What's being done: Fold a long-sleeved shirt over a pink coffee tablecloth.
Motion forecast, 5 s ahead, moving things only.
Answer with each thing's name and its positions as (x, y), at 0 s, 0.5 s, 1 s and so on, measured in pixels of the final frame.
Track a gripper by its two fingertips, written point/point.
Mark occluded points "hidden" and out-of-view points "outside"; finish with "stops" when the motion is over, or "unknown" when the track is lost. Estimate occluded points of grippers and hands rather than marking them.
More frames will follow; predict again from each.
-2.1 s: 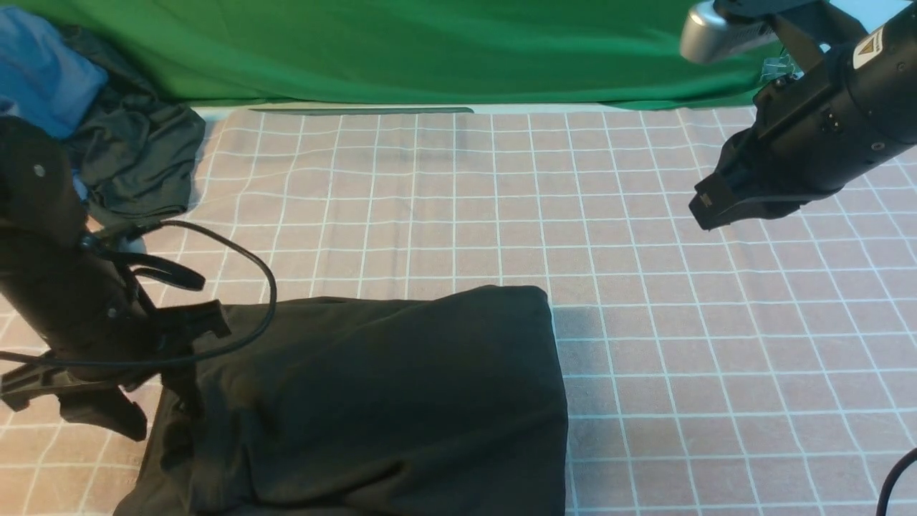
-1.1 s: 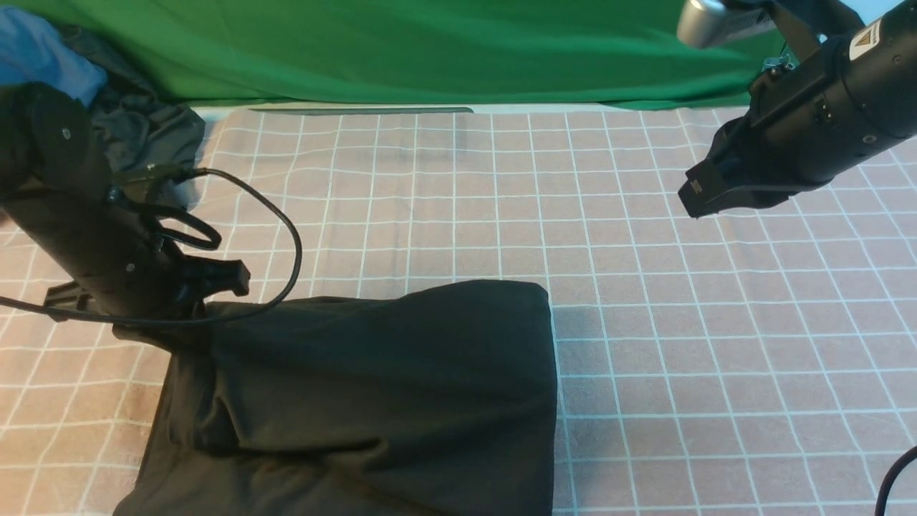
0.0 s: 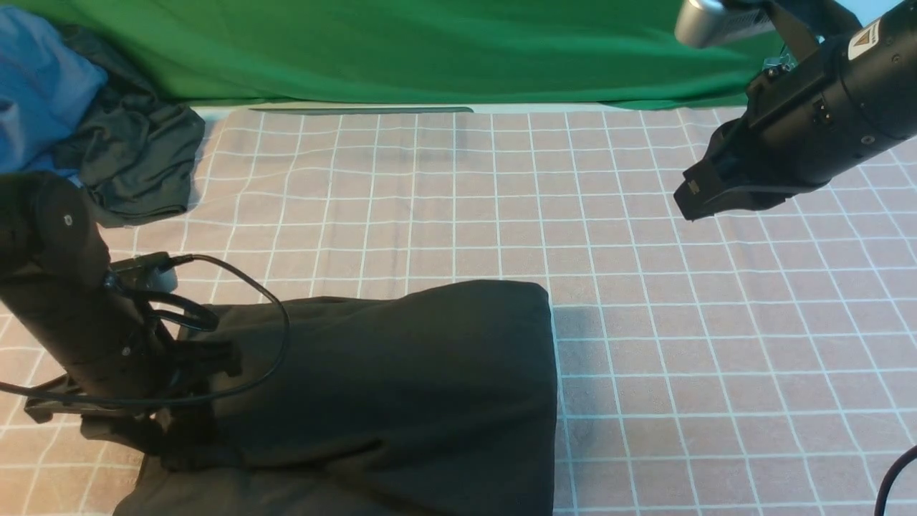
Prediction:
dark long-sleeved shirt: (357, 410) (351, 409) (346, 408) (344, 407) (344, 407) (344, 407) (344, 407) (349, 404) (354, 402) (453, 338) (499, 304)
robot's left gripper: (158, 440)/(205, 430) (158, 428)/(165, 427) (119, 410)/(126, 410) (85, 406)/(107, 405) (224, 362)/(250, 352) (228, 431)/(234, 429) (221, 434)/(227, 433) (229, 402)/(234, 400) (193, 315)/(199, 313) (191, 320)/(197, 318) (206, 331)/(212, 329)
robot's right gripper: (686, 197)/(690, 196) (686, 221)/(689, 219) (568, 302)/(571, 299) (495, 351)/(498, 347) (510, 317)/(516, 312) (578, 240)/(593, 236) (528, 284)/(578, 275) (494, 305)/(548, 298) (506, 299)/(515, 297) (590, 229)/(599, 229) (630, 204)/(662, 208)

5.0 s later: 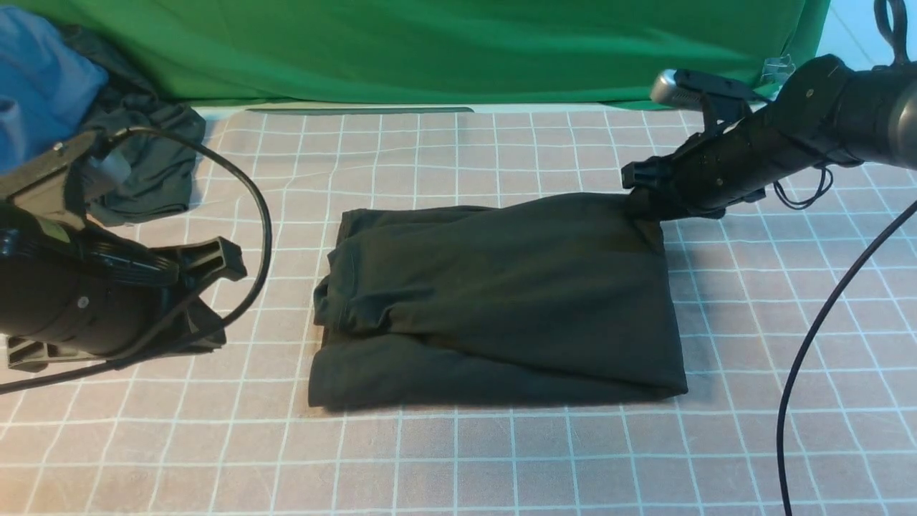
robot's left gripper: (206, 331)/(212, 329) (226, 334)/(232, 332) (407, 306)/(413, 305) (395, 341)/(400, 341) (369, 250)/(374, 250) (161, 269)/(168, 268) (158, 360)/(163, 359) (155, 359)/(161, 359) (65, 340)/(71, 341) (60, 444)/(66, 443) (59, 444)/(66, 443)
robot's right gripper: (630, 204)/(662, 208) (785, 57)/(790, 56) outside outside outside outside outside outside outside outside outside

